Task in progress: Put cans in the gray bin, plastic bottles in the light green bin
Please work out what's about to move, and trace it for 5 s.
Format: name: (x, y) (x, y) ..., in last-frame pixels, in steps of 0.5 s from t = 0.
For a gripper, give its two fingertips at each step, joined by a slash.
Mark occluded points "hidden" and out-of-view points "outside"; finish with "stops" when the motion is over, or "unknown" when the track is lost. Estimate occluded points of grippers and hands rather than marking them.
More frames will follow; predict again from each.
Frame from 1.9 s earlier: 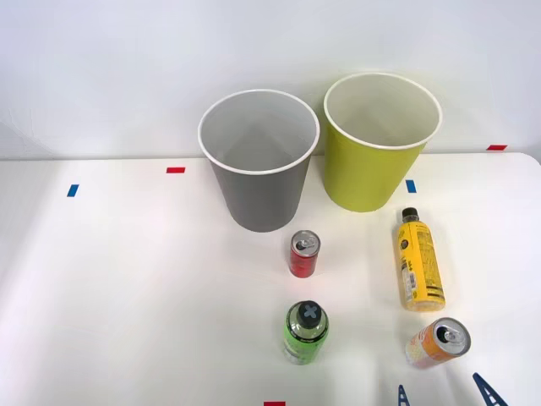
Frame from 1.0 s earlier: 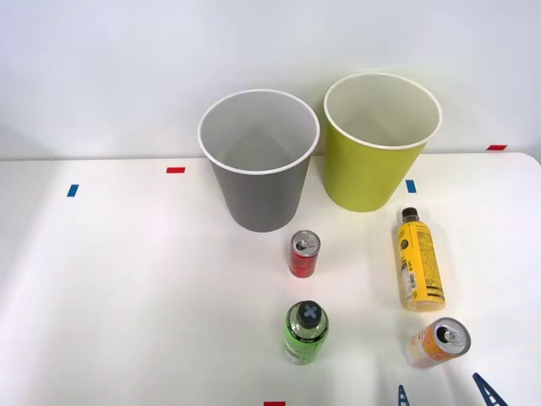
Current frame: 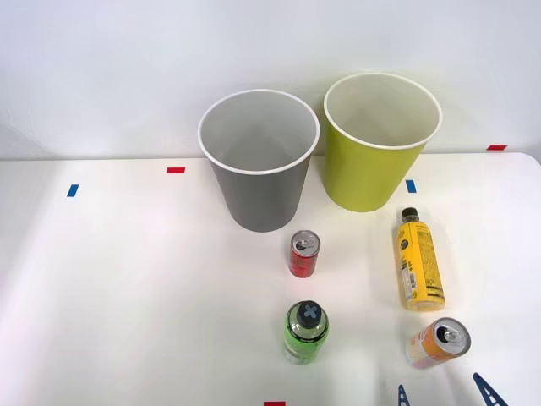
robot's right gripper: (406, 389)/(475, 378) (406, 389)/(475, 378) (406, 389)/(475, 378) (406, 389)/(475, 378) (406, 389)/(475, 378) (404, 393)/(471, 383) (415, 377)/(482, 372) (412, 361)/(478, 352) (409, 350)/(473, 341) (408, 339)/(471, 330) (408, 337)/(471, 326)

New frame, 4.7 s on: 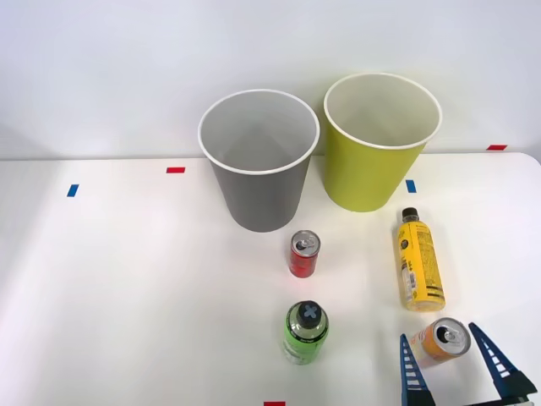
orange can: (438, 343) (439, 342) (440, 341) (442, 337) (438, 316) (409, 246) (364, 167) (321, 119) (275, 83) (249, 68) (243, 124)
robot's right gripper: (408, 338)/(471, 328) (407, 336)/(471, 326) (430, 330)/(448, 327) (441, 331)/(442, 331) (437, 302)/(438, 301) (411, 226)/(411, 226) (364, 145)/(365, 145) (312, 79)/(313, 79) (260, 48)/(261, 48) (237, 46)/(237, 45) (212, 58)/(252, 43)

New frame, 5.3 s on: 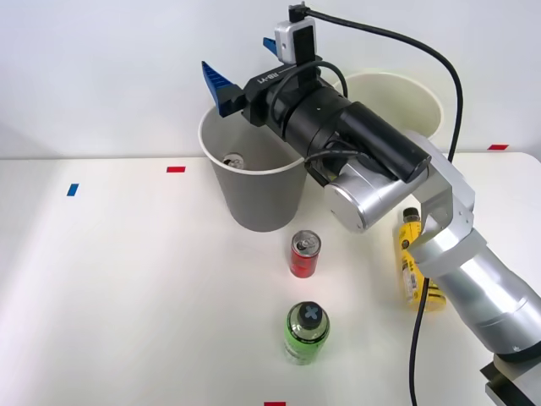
robot's right gripper: (206, 63)/(262, 42) (244, 59)/(305, 38) (331, 131)/(397, 108) (424, 198)/(495, 189) (461, 230)/(531, 237) (472, 245)/(539, 259) (459, 287)/(519, 300) (436, 345)/(507, 351) (425, 378)/(497, 378) (417, 383)/(488, 381) (416, 385)/(488, 383)

